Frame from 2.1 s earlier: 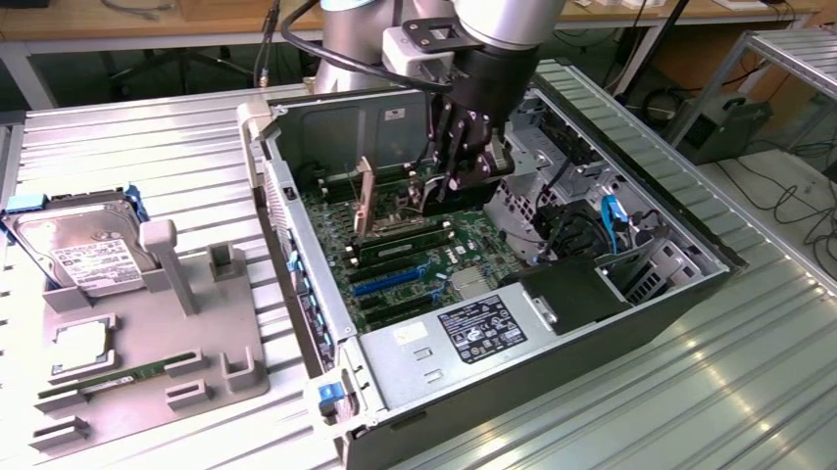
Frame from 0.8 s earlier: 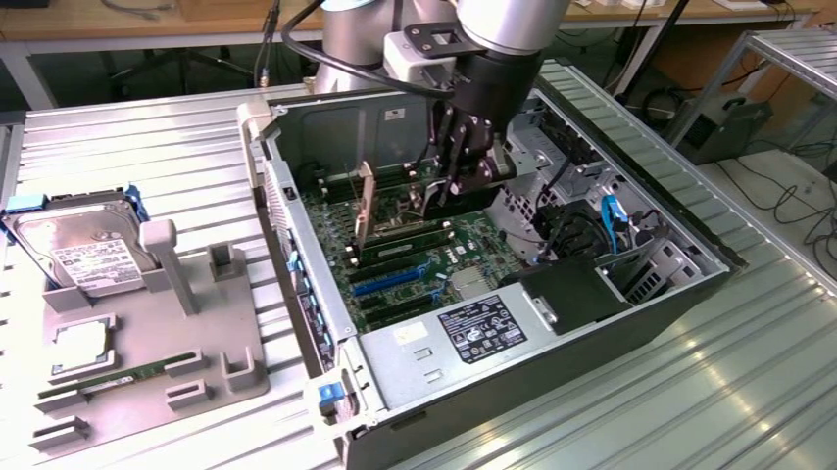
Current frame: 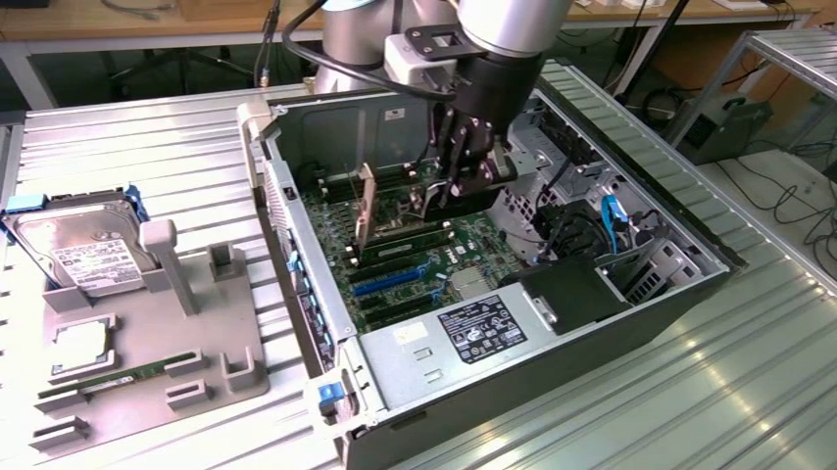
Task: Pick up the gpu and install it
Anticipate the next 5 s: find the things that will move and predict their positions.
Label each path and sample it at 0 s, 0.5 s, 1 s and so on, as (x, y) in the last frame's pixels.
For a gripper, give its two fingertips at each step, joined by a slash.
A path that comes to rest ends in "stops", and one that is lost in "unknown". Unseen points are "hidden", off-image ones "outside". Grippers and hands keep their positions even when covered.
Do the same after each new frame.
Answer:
graphics card with metal bracket: (432, 204) (432, 206) (432, 208) (432, 209) (432, 210) (432, 211) (432, 212) (432, 214) (431, 218) (430, 222) (430, 225)
gripper: (442, 190)/(449, 201) (443, 191)/(449, 202) (443, 192)/(449, 203) (443, 195)/(450, 206) (443, 196)/(449, 207) (443, 197)/(449, 208) (442, 198)/(449, 209) (442, 198)/(449, 210) (442, 202)/(449, 213) (442, 207)/(448, 219) (442, 210)/(448, 221)

